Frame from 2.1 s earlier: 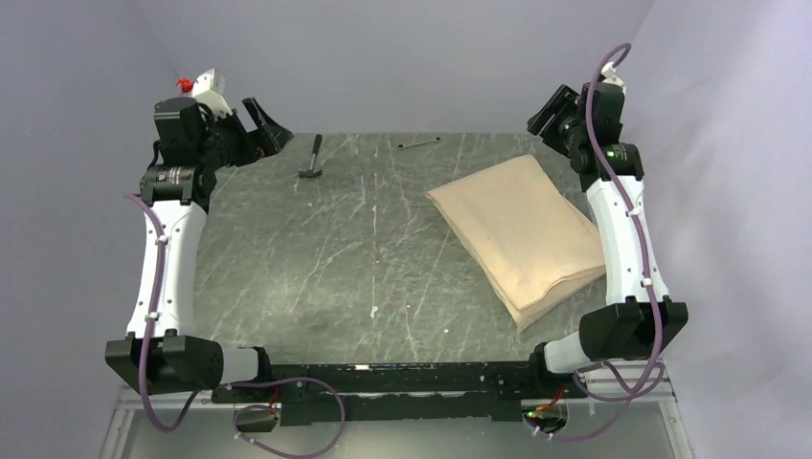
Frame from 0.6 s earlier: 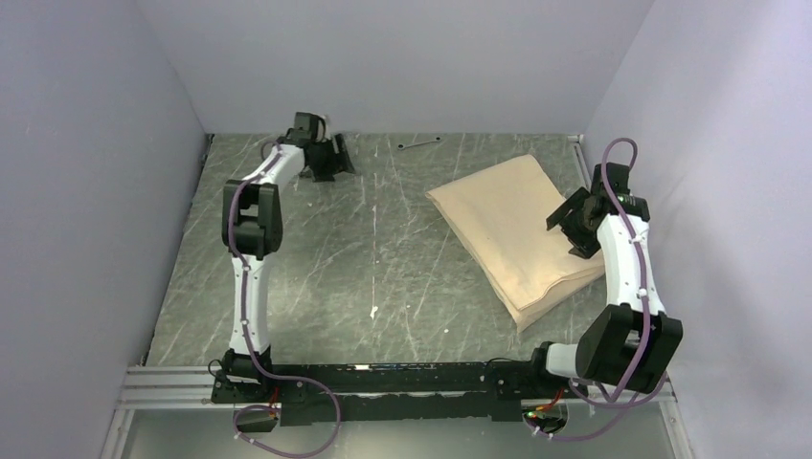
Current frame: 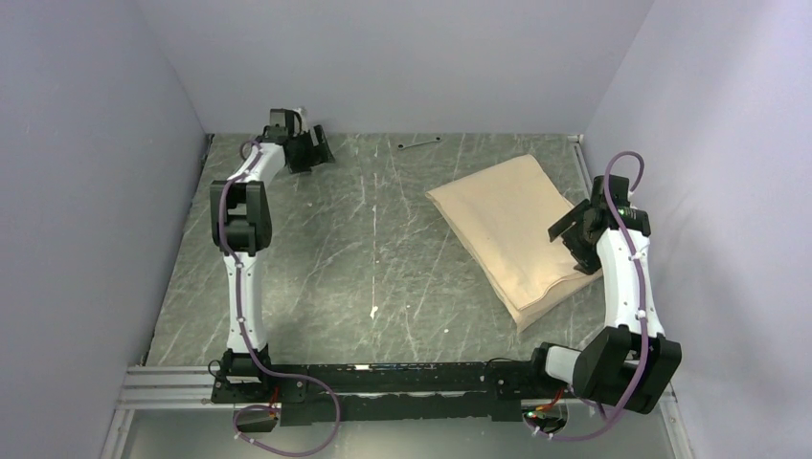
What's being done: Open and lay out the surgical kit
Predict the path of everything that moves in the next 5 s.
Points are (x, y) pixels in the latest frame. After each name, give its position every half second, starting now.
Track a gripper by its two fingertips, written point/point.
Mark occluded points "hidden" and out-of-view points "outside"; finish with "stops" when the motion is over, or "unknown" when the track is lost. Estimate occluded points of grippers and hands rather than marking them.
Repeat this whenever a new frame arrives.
beige wrap cloth: (521, 237) (521, 237) (518, 237) (504, 233) (473, 212) (450, 199) (442, 195) stops
robot's left gripper: (312, 169)/(335, 161) (377, 173)/(394, 163) (411, 174)/(426, 166) (409, 182)/(426, 174) (368, 172)/(388, 163) (350, 176)/(372, 167) (344, 172)/(369, 163) (348, 162)/(375, 155) (356, 165)/(382, 157) (362, 165)/(387, 156) (399, 171)/(419, 157)
robot's right gripper: (555, 241)/(577, 266) (557, 261)/(580, 289) (550, 272)/(557, 283) (549, 268)/(554, 275) (523, 224)/(530, 227) (496, 198)/(502, 200) (494, 183)/(518, 193) (511, 216)/(527, 228) (505, 218)/(517, 230) (512, 216)/(513, 217) (484, 197)/(485, 197)

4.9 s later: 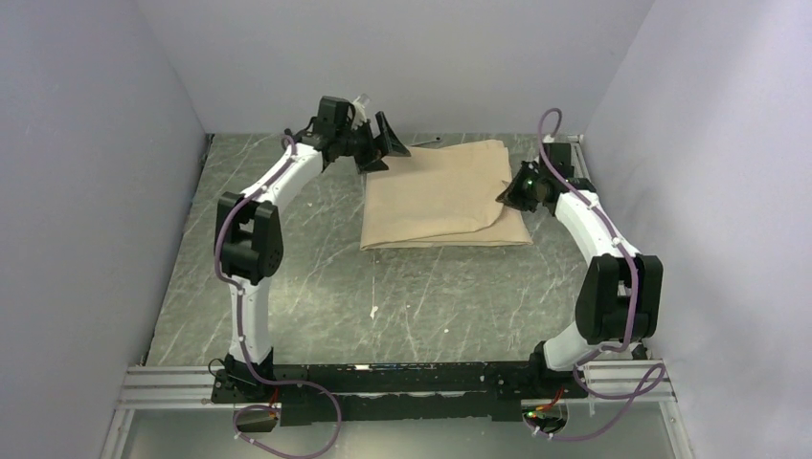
beige wrap cloth: (441, 195) (441, 195) (441, 195) (440, 195) (440, 195) (440, 195) (421, 194) (392, 199) (379, 203) (373, 204) (367, 204)
robot's left gripper: (389, 167)/(410, 154) (416, 179)/(433, 165) (419, 180)/(433, 165) (420, 181)/(432, 167) (426, 177)/(430, 172) (422, 182)/(422, 182) (340, 174)/(340, 174) (271, 199)/(271, 199) (227, 201)/(227, 201) (219, 198)/(219, 198) (217, 196)/(217, 196)
robot's right gripper: (498, 200)/(499, 200) (455, 191)/(455, 191) (429, 206)/(430, 206) (418, 215)/(419, 215) (418, 220)/(419, 219) (422, 215)/(443, 206) (458, 192)/(482, 193) (464, 192)/(489, 196) (467, 195)/(492, 199) (482, 185)/(515, 193) (477, 192)/(507, 199)

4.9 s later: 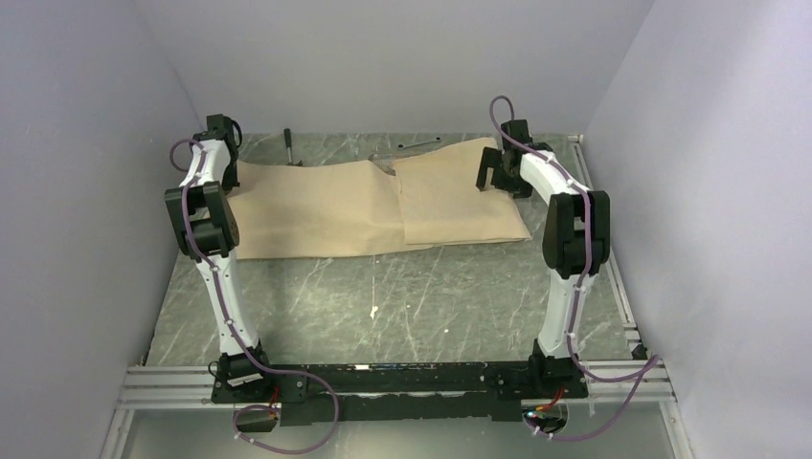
beige wrap cloth: (370, 204) (354, 204) (340, 205) stops
wire mesh instrument tray: (438, 191) (426, 193) (412, 193) stops
robot's left gripper: (218, 198)/(218, 198) (212, 194)/(212, 194) (194, 198)/(195, 198) (178, 181)/(204, 181) (204, 170)/(234, 167) (230, 225)/(254, 215) (229, 231)/(250, 218) stops
robot's right gripper: (481, 189)/(512, 196) (464, 198)/(490, 209) (450, 198)/(475, 210) (449, 193)/(474, 205) (450, 183)/(479, 191) (375, 211)/(405, 198) (368, 226)/(394, 207) (379, 237)/(401, 218) (399, 223)/(414, 212) (401, 220)/(413, 212) (389, 218)/(400, 211)

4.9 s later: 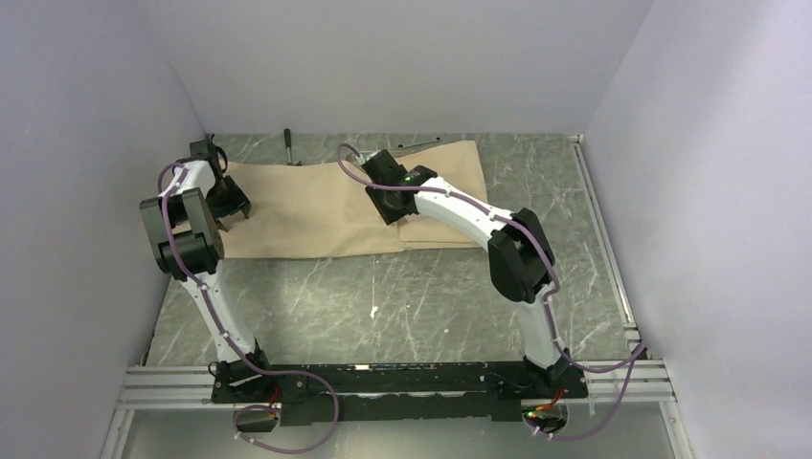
beige wrap cloth: (337, 205) (337, 205) (352, 205) (388, 207) stops
robot's left gripper: (227, 229)/(245, 217) (227, 229)/(245, 217) (226, 229)/(244, 218) (225, 229)/(244, 217) (225, 229)/(244, 217) (224, 230)/(243, 218) (218, 226)/(237, 214) (214, 218)/(233, 207) (210, 210)/(229, 200) (206, 205)/(227, 194) (209, 200)/(232, 188)
robot's right gripper: (390, 217)/(399, 211) (400, 209)/(400, 209) (531, 188)/(531, 188) (577, 198)/(603, 201) (541, 203)/(565, 210) (551, 240)/(574, 252) (563, 237)/(584, 251) (557, 226)/(578, 239) (557, 234)/(572, 245) (573, 225)/(590, 235) (537, 162)/(562, 172)

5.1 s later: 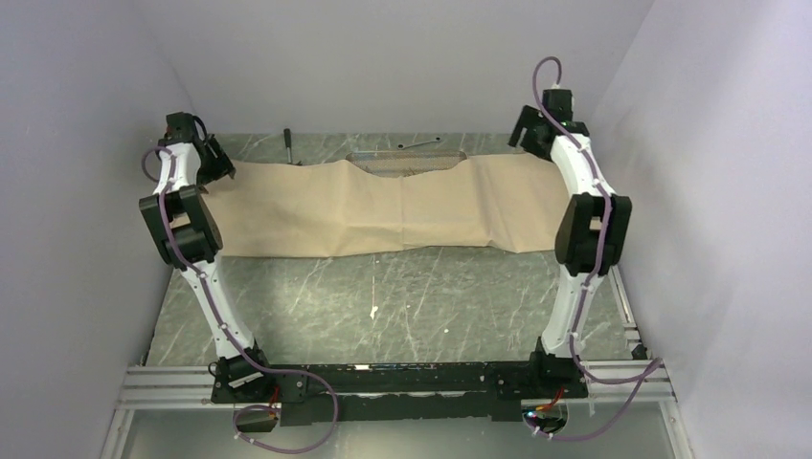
robot's left gripper: (209, 191)/(232, 177) (221, 176)/(243, 163) (221, 175)/(243, 163) (224, 175)/(247, 162) (247, 171)/(265, 154) (269, 181)/(287, 163) (276, 166)/(301, 151) (277, 185)/(300, 177) (277, 183)/(287, 179) (266, 181)/(266, 181) (233, 237)/(233, 237)
robot's right gripper: (514, 145)/(538, 155) (477, 150)/(494, 160) (475, 167)/(487, 174) (485, 171)/(485, 171) (490, 189)/(490, 189) (499, 253)/(499, 253) (502, 270)/(502, 270) (504, 271)/(504, 271) (504, 271)/(504, 271) (505, 271)/(505, 271) (509, 245)/(530, 255)

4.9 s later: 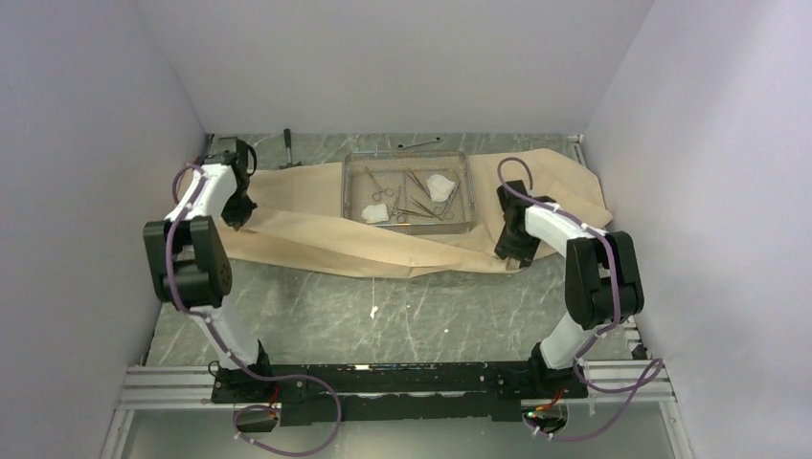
beige wrap cloth: (391, 216) (391, 216) (391, 217) (391, 217) (390, 218) (389, 220) (389, 222) (388, 224) (390, 232) (392, 244) (394, 256)
robot's left gripper: (237, 227)/(237, 227) (227, 262)/(227, 262) (227, 266)/(227, 266) (227, 271)/(227, 271) (226, 278)/(226, 278) (225, 284)/(225, 284) (218, 286)/(218, 286) (225, 295)/(225, 295) (225, 314)/(225, 314) (210, 334)/(210, 334) (193, 344)/(196, 338)
robot's right gripper: (507, 258)/(521, 264) (515, 191)/(541, 202) (499, 179)/(525, 186) (505, 183)/(520, 186) (521, 203)/(521, 203) (526, 196)/(530, 197) (516, 186)/(523, 189) (560, 227)/(560, 227) (597, 296)/(597, 296) (623, 316)/(623, 316) (638, 318)/(639, 319)

